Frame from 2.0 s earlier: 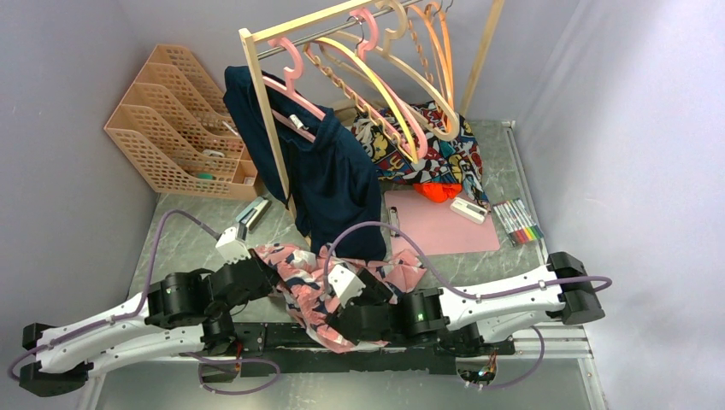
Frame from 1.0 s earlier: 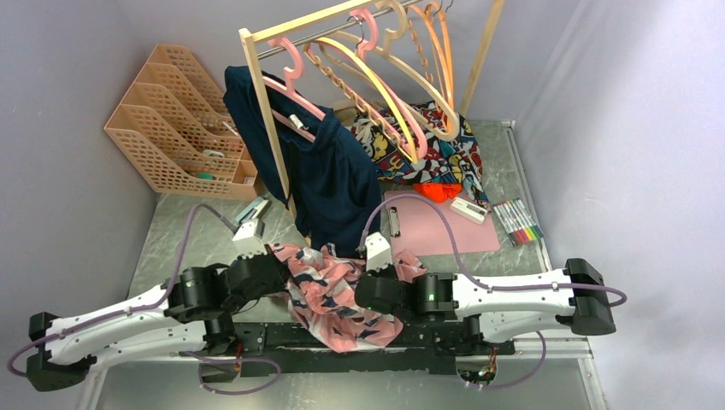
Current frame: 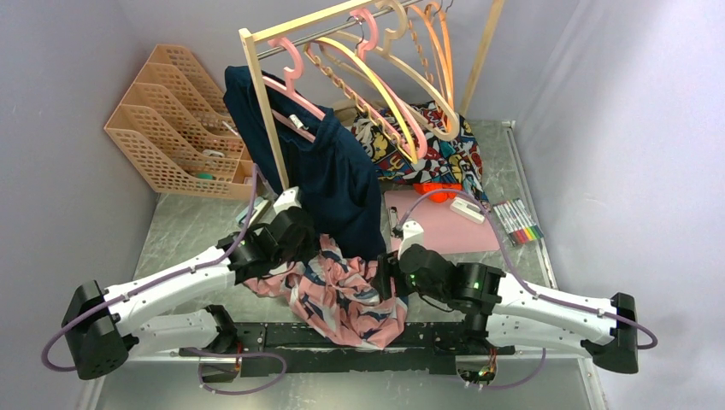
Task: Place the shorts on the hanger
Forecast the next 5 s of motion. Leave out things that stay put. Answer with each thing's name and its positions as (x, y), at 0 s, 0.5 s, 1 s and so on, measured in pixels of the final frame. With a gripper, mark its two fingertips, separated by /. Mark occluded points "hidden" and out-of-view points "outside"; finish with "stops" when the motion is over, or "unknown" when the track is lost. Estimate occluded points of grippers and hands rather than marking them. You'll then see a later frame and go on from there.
pink patterned shorts: (334, 293) (334, 293) (336, 278) (332, 249) (330, 228) (336, 259) (338, 269) (341, 276) stops
robot's left gripper: (320, 244)/(320, 244) (317, 246)/(318, 246) (312, 236)/(312, 236) (267, 216)/(268, 216) (247, 166)/(247, 167) (279, 205)/(279, 205) (297, 249)/(297, 249) (305, 259)/(305, 259) (298, 261)/(314, 259) (286, 245)/(315, 243) (271, 234)/(300, 238)
robot's right gripper: (372, 281)/(392, 273) (372, 292)/(390, 283) (391, 251)/(391, 251) (402, 214)/(402, 214) (434, 163)/(434, 163) (389, 210)/(389, 210) (406, 240)/(406, 240) (401, 256)/(401, 256) (391, 255)/(407, 256) (396, 220)/(414, 212) (386, 126)/(409, 120)

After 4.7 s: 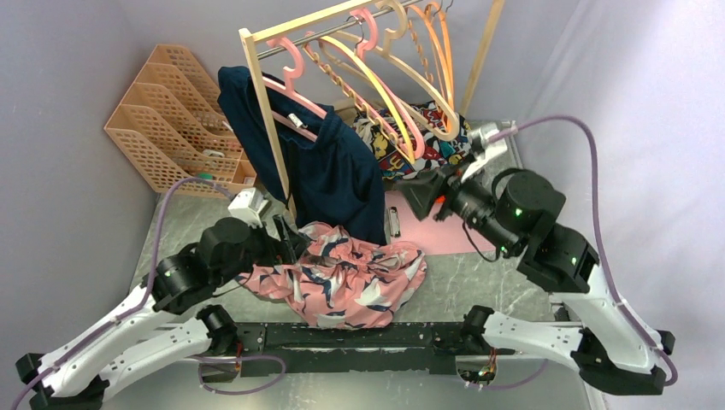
robot's right gripper: (397, 181)/(417, 172) (378, 125)/(401, 119) (394, 130)/(417, 127) (397, 129)/(419, 126) (400, 127)/(406, 126) (393, 128)/(397, 127) (389, 131)/(393, 129) (387, 114)/(405, 106) (361, 105)/(379, 98) (362, 103)/(374, 99) (356, 105)/(370, 100)

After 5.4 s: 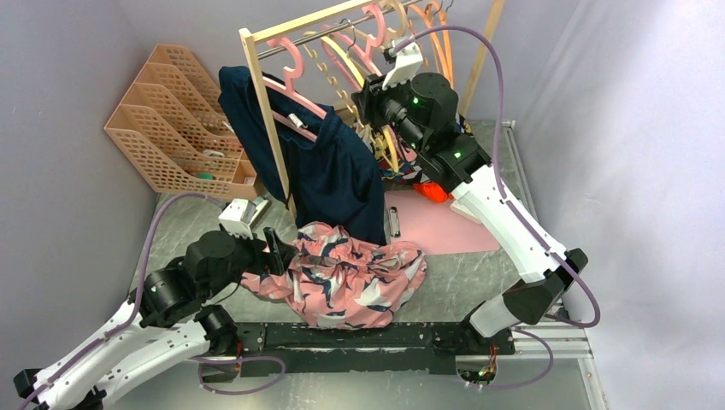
yellow hanger: (359, 99) (357, 97) (357, 97) (354, 93) (349, 83) (348, 79) (355, 89) (399, 133) (434, 179) (431, 220) (402, 254)
robot's left gripper: (267, 243)/(295, 248) (267, 243)/(295, 248) (267, 242)/(296, 248) (268, 242)/(296, 248) (268, 242)/(296, 248) (268, 242)/(296, 248) (268, 242)/(296, 248) (262, 240)/(290, 245) (247, 237)/(275, 238) (235, 240)/(264, 235) (188, 214)/(210, 223)
robot's right gripper: (353, 94)/(367, 90) (352, 88)/(361, 85) (353, 83)/(357, 82) (352, 84)/(356, 83) (352, 82)/(356, 80) (354, 80)/(358, 78) (363, 92)/(367, 90) (405, 127)/(409, 125) (454, 188)/(458, 185) (495, 213)/(498, 209) (427, 254)/(428, 249)

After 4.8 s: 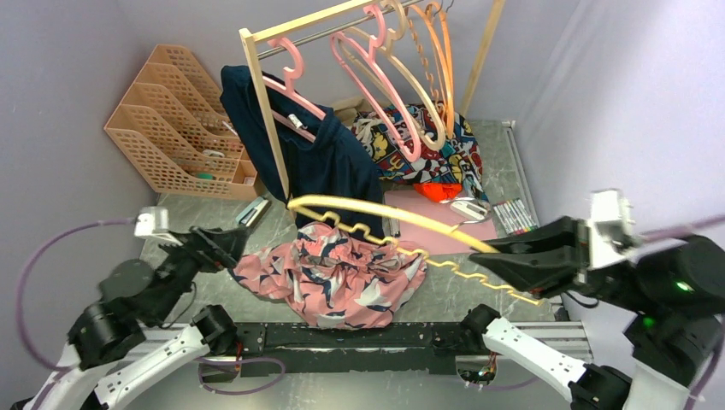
yellow hanger: (415, 239) (385, 272) (365, 261) (352, 268) (355, 276) (354, 275) (354, 271) (357, 271) (363, 272) (372, 272) (386, 274)
robot's left gripper: (221, 228)/(248, 227) (226, 209)/(247, 235) (301, 228)/(315, 262) (315, 233)/(322, 273) (325, 239)/(325, 276) (333, 262)/(333, 265) (331, 261)/(331, 264) (339, 263)/(338, 266) (343, 260)/(342, 263) (299, 220)/(319, 249) (281, 257)/(309, 258)
robot's right gripper: (469, 247)/(470, 241) (400, 260)/(400, 257) (380, 252)/(381, 248) (373, 256)/(373, 252) (383, 268)/(382, 264) (381, 266)/(381, 262) (381, 265)/(381, 245) (368, 262)/(368, 242) (365, 254)/(365, 250) (378, 247)/(378, 246) (404, 254)/(404, 254)

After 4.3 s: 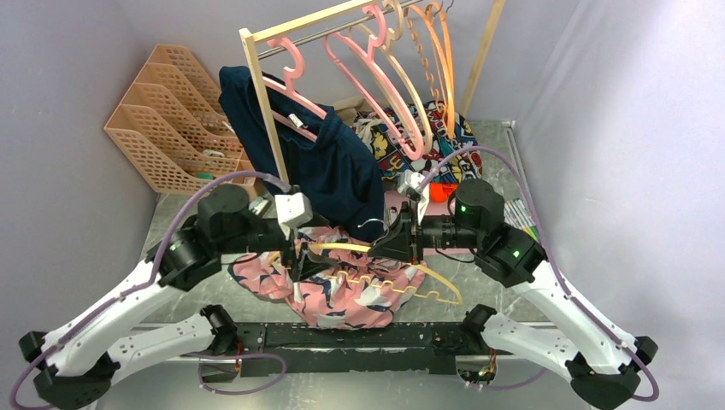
yellow hanger: (367, 272) (382, 273) (396, 275) (411, 276) (410, 277) (408, 278) (406, 279) (405, 280) (403, 277) (398, 268) (393, 262)
robot's left gripper: (328, 225)/(336, 263) (281, 241)/(309, 247) (284, 266)/(308, 266) (290, 259)/(309, 260) (296, 251)/(311, 252) (286, 256)/(306, 257) (288, 258)/(305, 259) (302, 246)/(309, 247) (297, 235)/(298, 235) (290, 231)/(291, 231) (292, 229)/(292, 229)
robot's right gripper: (368, 248)/(368, 248) (397, 254)/(397, 253) (411, 255)/(412, 254) (413, 256)/(414, 255) (413, 256)/(414, 255) (411, 256)/(411, 255) (409, 257)/(410, 256) (410, 259)/(410, 259) (413, 259)/(413, 258) (406, 251)/(406, 250) (392, 244)/(392, 243)

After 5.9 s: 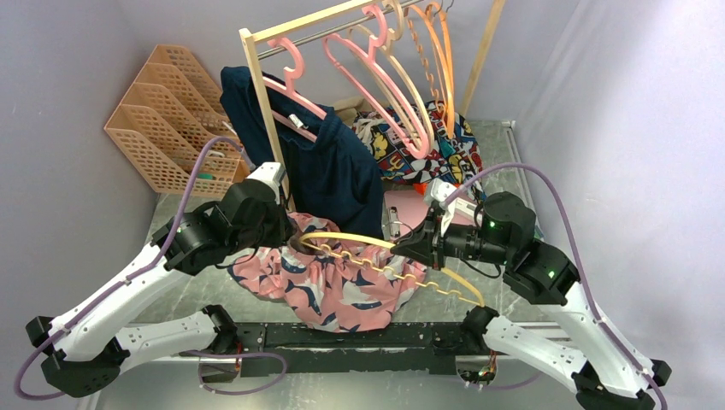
pink patterned shorts: (328, 275) (328, 273) (324, 276) (324, 275) (323, 271) (321, 262) (321, 261) (315, 258) (306, 249) (309, 246) (321, 256)
yellow hanger: (391, 263) (386, 249) (359, 281) (357, 282) (350, 276) (329, 259) (322, 252) (326, 252) (336, 253) (353, 254) (357, 256)
robot's left gripper: (292, 230)/(293, 230) (294, 228)/(294, 228) (294, 230)/(295, 230) (287, 227)/(288, 227) (291, 224)/(291, 224) (290, 223)/(290, 223) (298, 224)/(299, 224) (306, 226)/(323, 232) (258, 211)/(274, 227) (210, 208)/(230, 221) (250, 196)/(272, 210)
robot's right gripper: (392, 245)/(392, 244) (386, 233)/(386, 232) (339, 266)/(340, 265) (365, 250)/(366, 249) (329, 265)/(329, 265) (309, 235)/(310, 235) (305, 232)/(306, 231) (320, 238)/(321, 237) (348, 233)/(349, 232) (378, 230)/(378, 230) (371, 237)/(371, 236)

